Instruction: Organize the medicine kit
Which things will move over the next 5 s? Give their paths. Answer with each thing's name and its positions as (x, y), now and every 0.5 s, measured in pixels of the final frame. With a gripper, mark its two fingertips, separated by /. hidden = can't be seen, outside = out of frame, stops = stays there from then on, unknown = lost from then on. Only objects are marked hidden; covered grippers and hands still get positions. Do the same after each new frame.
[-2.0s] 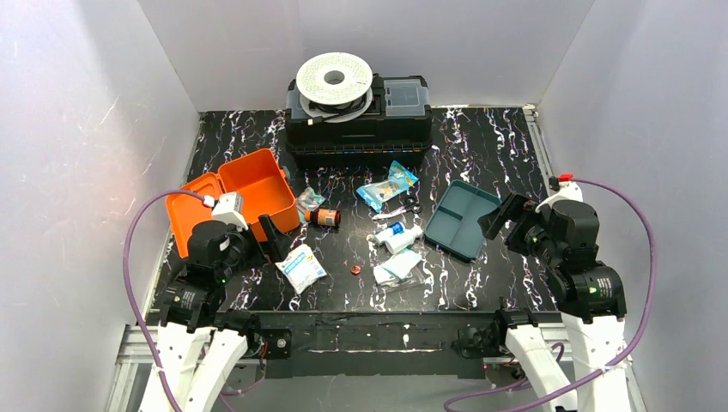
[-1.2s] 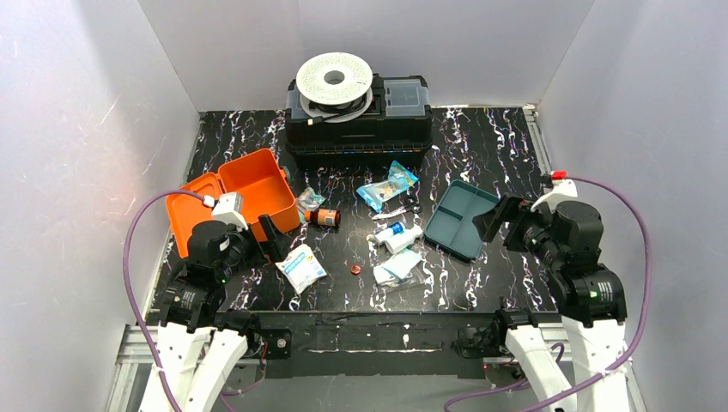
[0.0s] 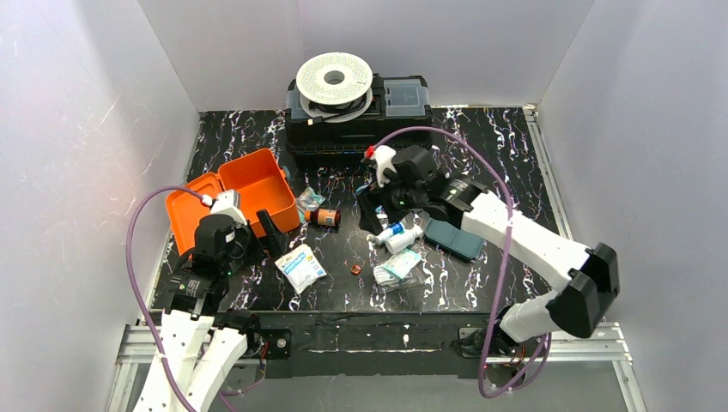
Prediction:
brown bottle with orange cap: (323, 216) (323, 216) (323, 216) (323, 216) (323, 216) (323, 216) (324, 217) (333, 217) (346, 228) (352, 241) (362, 248)
robot's left gripper: (253, 241)/(285, 235) (238, 248)/(269, 234) (234, 251)/(266, 235) (234, 251)/(266, 235) (235, 250)/(266, 235) (236, 250)/(267, 235) (236, 247)/(268, 232) (244, 238)/(273, 217) (251, 247)/(268, 216) (259, 244)/(267, 212) (264, 232)/(268, 212)
robot's right gripper: (359, 224)/(384, 205) (330, 216)/(342, 187) (317, 218)/(323, 191) (322, 227)/(326, 202) (323, 229)/(330, 204) (326, 223)/(329, 211) (332, 226)/(335, 216) (345, 223)/(350, 211) (354, 246)/(360, 232) (363, 257)/(370, 242) (376, 262)/(382, 247)

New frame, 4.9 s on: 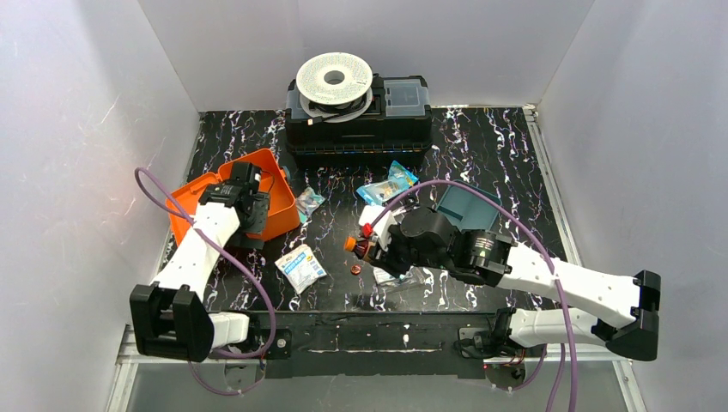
orange medicine box with hinged lid: (234, 200) (238, 195) (248, 193) (260, 198) (270, 204) (285, 205) (296, 209) (289, 205) (279, 202) (285, 215) (288, 221)
brown bottle with orange cap: (362, 248) (366, 248) (369, 250) (370, 253) (370, 254) (366, 252) (358, 249) (354, 246) (347, 241) (340, 237) (318, 228)
white gauze packet: (300, 267) (300, 267) (300, 267) (301, 269) (303, 271) (313, 278) (323, 288) stops
small clear packet with teal strip: (308, 204) (311, 204) (317, 205) (327, 208) (336, 210) (345, 207) (351, 205) hidden hidden hidden hidden
robot's left gripper: (262, 240)/(268, 212) (266, 224)/(268, 215) (260, 223)/(260, 223) (253, 232)/(253, 232) (247, 234)/(247, 233) (264, 236)/(264, 236) (277, 247)/(278, 246) (259, 235)/(259, 235) (252, 238)/(252, 238) (259, 252)/(260, 251) (259, 253)/(271, 245)
robot's right gripper: (370, 261)/(376, 246) (376, 261)/(383, 246) (378, 264)/(384, 250) (379, 267)/(386, 252) (379, 268)/(386, 254) (379, 269)/(386, 254) (357, 259)/(365, 244) (351, 255)/(360, 241) (352, 253)/(361, 239) (342, 249)/(351, 235) (314, 238)/(323, 225)

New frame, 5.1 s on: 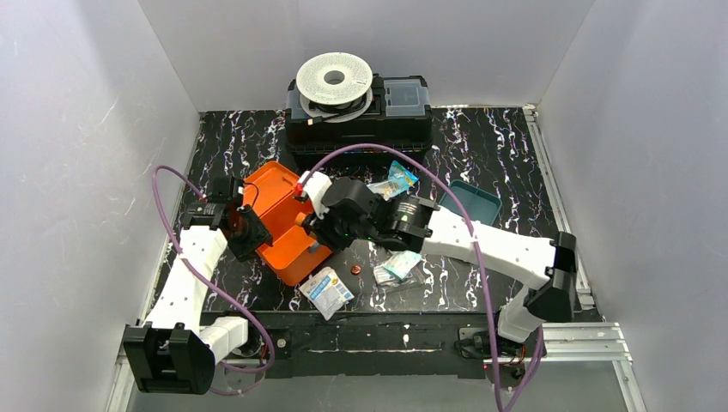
brown bottle with orange cap: (311, 225) (291, 225) (283, 236) (282, 250) (283, 258) stops
robot's left gripper: (259, 253)/(270, 245) (253, 255)/(272, 244) (231, 246)/(259, 233) (232, 244)/(262, 232) (234, 244)/(264, 232) (234, 245)/(265, 232) (234, 242)/(266, 230) (240, 241)/(270, 229) (244, 242)/(274, 232) stops
robot's right gripper: (318, 240)/(327, 227) (295, 237)/(305, 226) (285, 247)/(295, 237) (282, 260)/(292, 251) (278, 265)/(294, 254) (280, 246)/(301, 231) (329, 213)/(360, 201) (384, 227)/(414, 233) (392, 225)/(415, 243) (395, 226)/(413, 247) (395, 232)/(411, 251)

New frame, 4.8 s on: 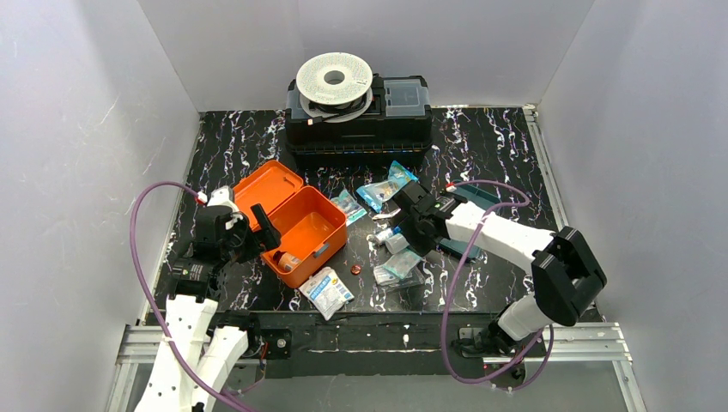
white plastic bottle: (403, 239) (402, 240) (402, 241) (404, 242) (389, 238) (386, 238) (388, 240) (388, 241) (389, 242) (393, 222) (350, 184)
robot's right gripper: (395, 227)/(412, 248) (396, 233)/(411, 251) (398, 234)/(407, 247) (403, 235)/(411, 246) (411, 230)/(413, 232) (387, 224)/(406, 239) (380, 229)/(397, 243) (381, 235)/(397, 247) (388, 237)/(398, 245) (382, 208)/(394, 212) (322, 182)/(334, 178)

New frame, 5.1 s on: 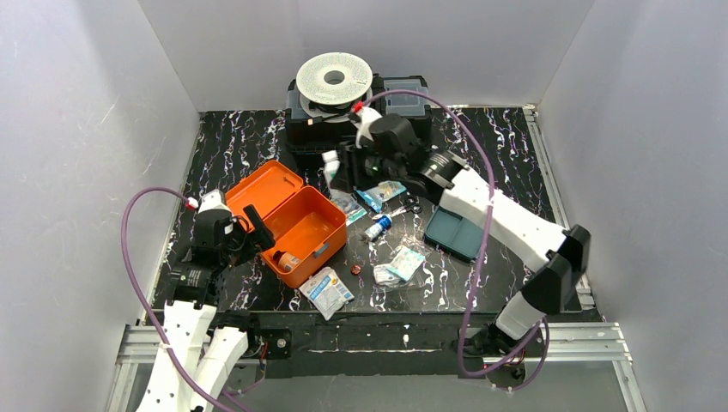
white plastic bottle: (333, 172) (296, 208) (296, 229) (295, 245) (297, 247) (304, 242) stops
robot's left gripper: (239, 245)/(271, 233) (216, 256)/(246, 235) (212, 259)/(242, 236) (211, 259)/(241, 236) (211, 259)/(241, 236) (212, 259)/(241, 236) (214, 257)/(244, 236) (216, 255)/(247, 235) (221, 252)/(252, 233) (227, 249)/(259, 232) (230, 246)/(262, 231)
robot's right gripper: (331, 184)/(343, 180) (293, 216)/(303, 209) (296, 234)/(306, 226) (296, 250)/(306, 243) (291, 259)/(304, 249) (280, 246)/(298, 232) (300, 214)/(322, 197) (353, 242)/(382, 228) (395, 251)/(425, 253) (402, 247)/(429, 257) (377, 225)/(400, 239)

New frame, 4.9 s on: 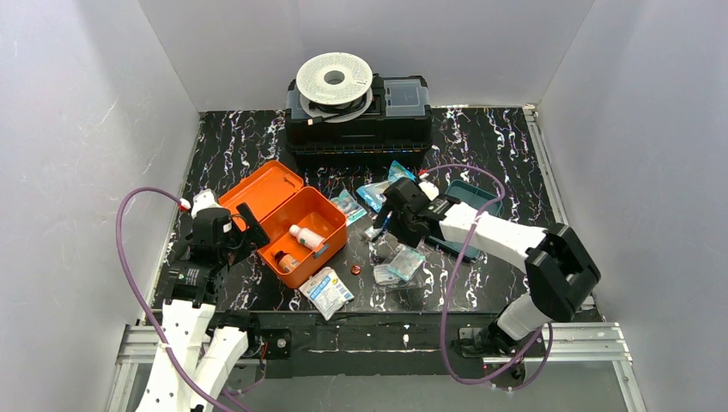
small blue and white tube: (377, 229) (377, 229) (377, 229) (377, 229) (383, 223) (394, 210) (456, 216) (471, 226) stops
robot's right gripper: (376, 224)/(399, 238) (372, 221)/(390, 235) (372, 218)/(386, 230) (374, 221)/(383, 229) (379, 221)/(379, 221) (408, 202)/(409, 202) (470, 214)/(470, 214) (475, 224)/(475, 224) (475, 226)/(475, 226) (472, 220)/(487, 224) (464, 200)/(484, 206)

